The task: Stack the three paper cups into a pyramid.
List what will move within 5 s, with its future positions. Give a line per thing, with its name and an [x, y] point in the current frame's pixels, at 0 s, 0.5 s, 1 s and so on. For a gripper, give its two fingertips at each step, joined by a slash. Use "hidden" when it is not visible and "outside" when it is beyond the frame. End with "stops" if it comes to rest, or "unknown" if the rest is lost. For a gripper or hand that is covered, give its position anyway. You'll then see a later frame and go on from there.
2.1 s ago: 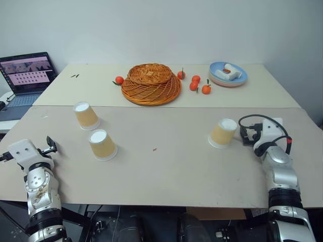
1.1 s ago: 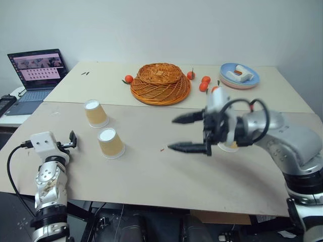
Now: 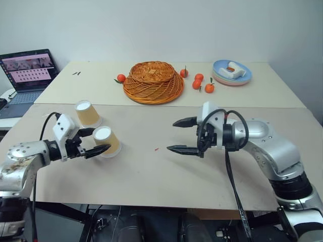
tan paper cup: [106, 142] [108, 141] [126, 139] [156, 137] [169, 142] [168, 143] [172, 143] stops
tan paper cup: [88, 114] [89, 114] [91, 114] [94, 113] [92, 114] [92, 114] [97, 112] [98, 112] [99, 112] [101, 112] [104, 112]
left gripper: [97, 129]/[111, 146] [103, 127]/[117, 142] [121, 124]/[133, 138] [154, 121]/[164, 139] [166, 122]/[174, 143] [136, 108]/[149, 124] [90, 118]/[120, 118] [81, 116]/[109, 115] [84, 111]/[108, 111] [89, 106]/[109, 107] [96, 101]/[112, 103]
right gripper: [166, 148]/[172, 125] [168, 146]/[175, 124] [170, 144]/[178, 123] [172, 140]/[181, 119] [173, 136]/[182, 115] [172, 136]/[181, 116] [173, 137]/[181, 117] [187, 138]/[194, 119] [192, 137]/[200, 117] [194, 137]/[203, 118] [195, 137]/[206, 118]

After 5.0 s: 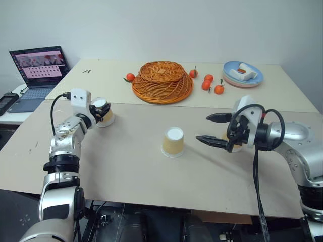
tan paper cup: [103, 112] [122, 121] [142, 134] [152, 141] [152, 141] [152, 142] [150, 143] stops
tan paper cup: [235, 137] [235, 137] [236, 137] [236, 138] [235, 137] [235, 137] [234, 136] [229, 135] [226, 135] stops
left gripper: [94, 101]/[111, 103] [118, 108]/[131, 115] [142, 120]/[152, 133] [153, 126]/[162, 143] [152, 127]/[163, 147] [146, 122]/[148, 142] [143, 113]/[145, 135] stops
right gripper: [195, 137]/[205, 118] [197, 136]/[208, 118] [198, 135]/[210, 118] [200, 135]/[212, 117] [202, 134]/[215, 117] [215, 132]/[229, 116] [245, 136]/[260, 121] [230, 149]/[242, 134] [220, 137]/[233, 120] [218, 134]/[229, 119] [218, 131]/[226, 119]

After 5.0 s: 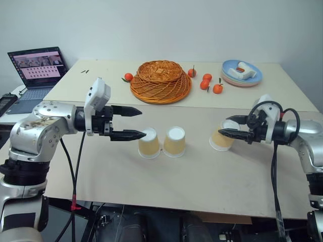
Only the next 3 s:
tan paper cup: [224, 135] [203, 126] [181, 119] [162, 114] [158, 119] [157, 121] [157, 123]
left gripper: [143, 113]/[147, 135] [139, 114]/[145, 135] [137, 115]/[143, 135] [134, 115]/[141, 134] [134, 115]/[142, 134] [132, 113]/[141, 131] [129, 109]/[139, 127]
right gripper: [218, 131]/[226, 118] [196, 120]/[203, 107] [173, 113]/[178, 99] [154, 109]/[157, 93] [151, 115]/[154, 98] [156, 93]/[161, 76] [163, 54]/[168, 41]

